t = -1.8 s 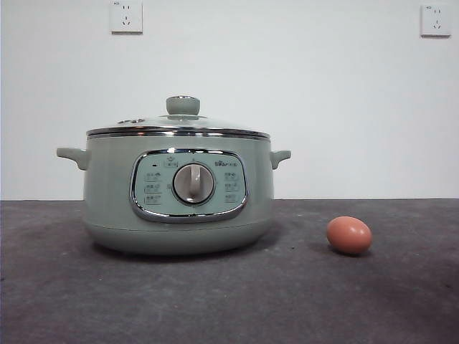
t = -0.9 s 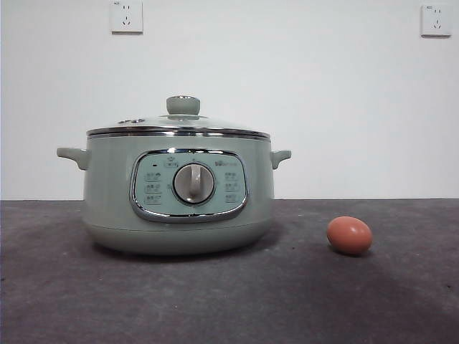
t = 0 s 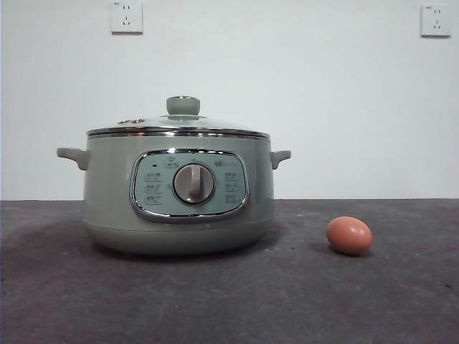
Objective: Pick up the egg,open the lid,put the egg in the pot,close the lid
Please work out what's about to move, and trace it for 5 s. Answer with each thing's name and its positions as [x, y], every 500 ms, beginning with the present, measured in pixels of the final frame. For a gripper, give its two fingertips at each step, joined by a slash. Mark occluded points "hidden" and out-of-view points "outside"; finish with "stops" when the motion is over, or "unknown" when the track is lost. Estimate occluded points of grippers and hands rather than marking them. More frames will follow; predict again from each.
left gripper: outside outside outside outside [162, 77]/[206, 61] [163, 99]/[206, 87] [169, 113]/[199, 108] [169, 110]/[195, 106] outside outside outside
right gripper: outside outside outside outside outside outside outside outside [390, 26]/[451, 68] [336, 139]/[397, 157] [319, 225]/[381, 227]

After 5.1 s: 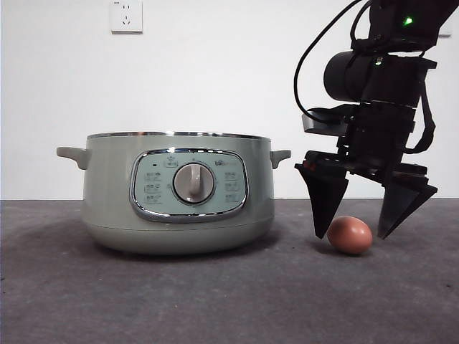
brown egg: [349, 235] [351, 231] [320, 112] [209, 98] hidden hidden hidden hidden hidden hidden hidden
glass lid with green knob: hidden hidden hidden hidden hidden hidden hidden hidden [141, 17] [169, 66] [183, 99]
left gripper: outside outside outside outside outside outside outside outside outside [169, 63]/[199, 62] [171, 82]/[201, 79]
right gripper: [319, 237]/[381, 238] [330, 233]/[373, 230] [304, 111]/[337, 110] [194, 95]/[224, 99] [176, 167]/[205, 170] [174, 146]/[217, 152] [183, 0]/[235, 13] outside outside outside outside

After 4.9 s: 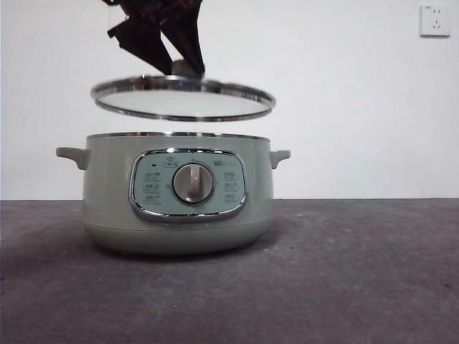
glass lid with green knob: [184, 95] [179, 117] [179, 121] stops
left gripper: [171, 76]/[202, 73] [171, 105]/[199, 101] [170, 111]/[197, 107] [169, 113]/[196, 110] [164, 99]/[194, 92] outside outside outside outside outside outside

